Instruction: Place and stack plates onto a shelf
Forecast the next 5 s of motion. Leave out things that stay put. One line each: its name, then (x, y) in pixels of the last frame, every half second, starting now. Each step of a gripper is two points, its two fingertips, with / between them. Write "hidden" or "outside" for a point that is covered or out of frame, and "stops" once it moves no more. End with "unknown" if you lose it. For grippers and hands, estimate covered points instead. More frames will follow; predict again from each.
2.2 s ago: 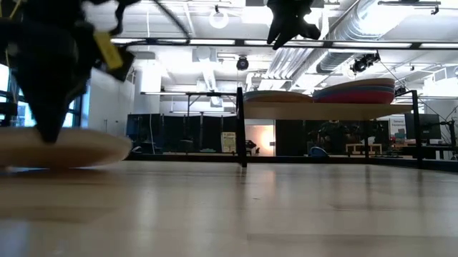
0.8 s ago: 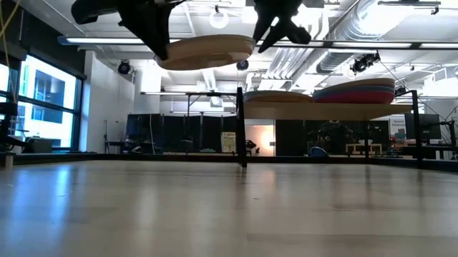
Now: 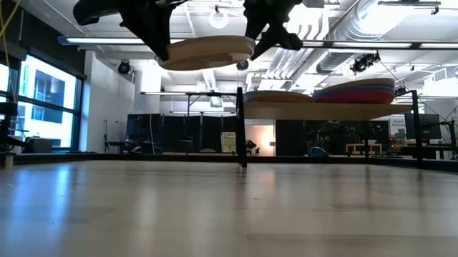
beige plate: (205, 53) (206, 54) (206, 55) (207, 55) (207, 56) (208, 57) (224, 59) (239, 62) (254, 64) (276, 75) (277, 83)
robot's left gripper: (169, 60)/(169, 60) (168, 60)/(168, 60) (171, 59)/(169, 60) (169, 60)/(167, 60) (168, 65)/(166, 65) (178, 63)/(176, 63) (183, 63)/(177, 60) (195, 36)/(191, 32) (190, 37)/(189, 34) (190, 38)/(190, 34) (194, 44)/(197, 41)
robot's right gripper: (245, 52)/(251, 58) (246, 57)/(247, 58) (246, 58)/(246, 58) (247, 58)/(247, 58) (247, 59)/(247, 59) (247, 59)/(247, 59) (250, 62)/(250, 62) (258, 67)/(258, 67) (282, 63)/(282, 63) (300, 74)/(300, 74) (304, 89)/(304, 89)

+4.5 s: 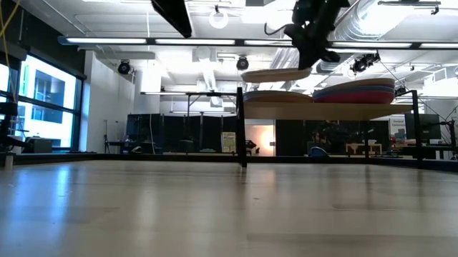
beige plate: (276, 75) (277, 83) (278, 90) stops
robot's left gripper: (190, 38)/(190, 34) (194, 44)/(197, 41) (195, 43)/(198, 40) (195, 43)/(198, 40) (195, 43)/(198, 40) (163, 52)/(165, 49) (92, 82)/(87, 78) outside outside outside outside
robot's right gripper: (300, 74)/(300, 74) (304, 89)/(304, 89) (300, 92)/(300, 92) (300, 93)/(300, 93) (298, 92)/(301, 94) (292, 74)/(296, 77) (294, 63)/(297, 67) (296, 41)/(299, 47) (299, 11)/(302, 19) outside outside

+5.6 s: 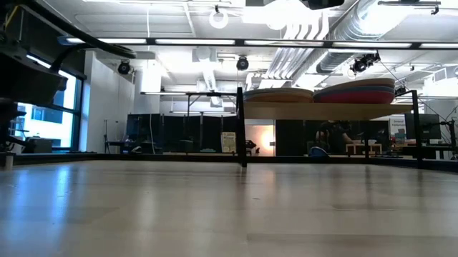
beige plate: hidden hidden (2, 137) (21, 96) (72, 55) (145, 94) (197, 73) (205, 74) (210, 74) (213, 74) (223, 66)
robot's left gripper: outside outside outside (8, 106)/(8, 106) (75, 89)/(75, 89) (122, 99)/(122, 99) (159, 91)/(159, 91) (166, 90)/(166, 90) (171, 88)/(171, 88) (171, 87)/(172, 86) (189, 73)/(190, 72)
robot's right gripper: outside outside outside outside/(309, 2) outside/(306, 7) (275, 31)/(283, 40) (252, 51)/(261, 59) (249, 56)/(259, 64) (252, 59)/(256, 64) (255, 62)/(255, 63) (265, 65)/(265, 65)

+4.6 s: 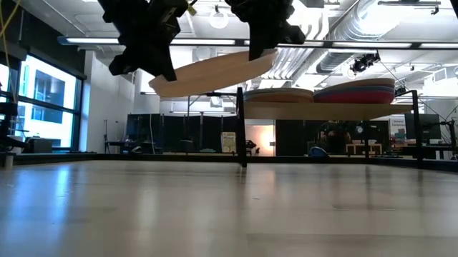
beige plate: (213, 74) (225, 64) (239, 72) (253, 80) (262, 74) (271, 72) (274, 70) (278, 69) (275, 76) (276, 83) (278, 85)
robot's left gripper: (174, 85)/(175, 84) (189, 73)/(190, 71) (189, 83)/(194, 75) (200, 62)/(208, 48) (206, 52)/(211, 40) (213, 50)/(218, 38) (214, 78)/(221, 67) (215, 85)/(223, 74) (217, 63)/(223, 51) stops
robot's right gripper: (255, 62)/(255, 62) (265, 65)/(265, 65) (265, 66)/(265, 66) (277, 74)/(277, 74) (281, 65)/(281, 65) (291, 64)/(291, 64) (295, 67)/(295, 67) (298, 63)/(298, 63) (296, 69)/(296, 69) (297, 81)/(297, 81) (297, 84)/(297, 84)

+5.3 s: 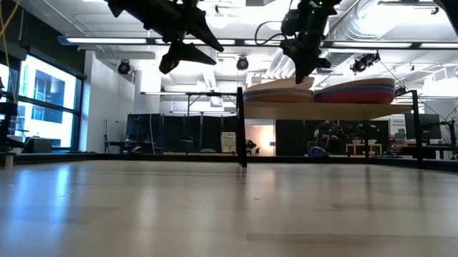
robot's right gripper: (299, 84)/(299, 85) (297, 84)/(297, 84) (299, 85)/(299, 85) (297, 85)/(297, 85) (296, 83)/(296, 83) (296, 84)/(296, 84) (296, 83)/(296, 83) (297, 84)/(298, 84) (300, 88)/(300, 88) (300, 95)/(300, 95) (300, 94)/(300, 94)

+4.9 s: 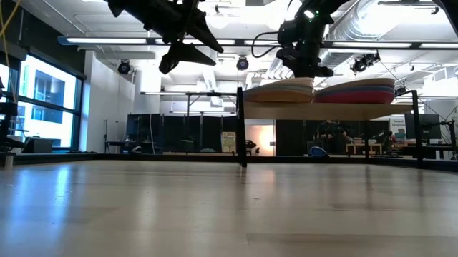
robot's right gripper: (299, 94)/(299, 94) (299, 94)/(299, 94) (299, 94)/(299, 94) (297, 94)/(299, 94) (291, 83)/(294, 85) (291, 60)/(294, 62) (300, 59)/(303, 62) (317, 79)/(320, 82) (309, 83)/(312, 86) (311, 73)/(315, 75) (285, 63)/(289, 67)

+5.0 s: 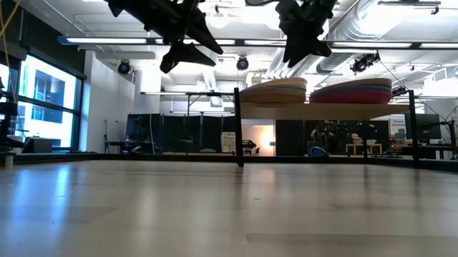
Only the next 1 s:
robot's right gripper: (285, 63)/(289, 66) (286, 79)/(290, 82) (288, 89)/(292, 91)

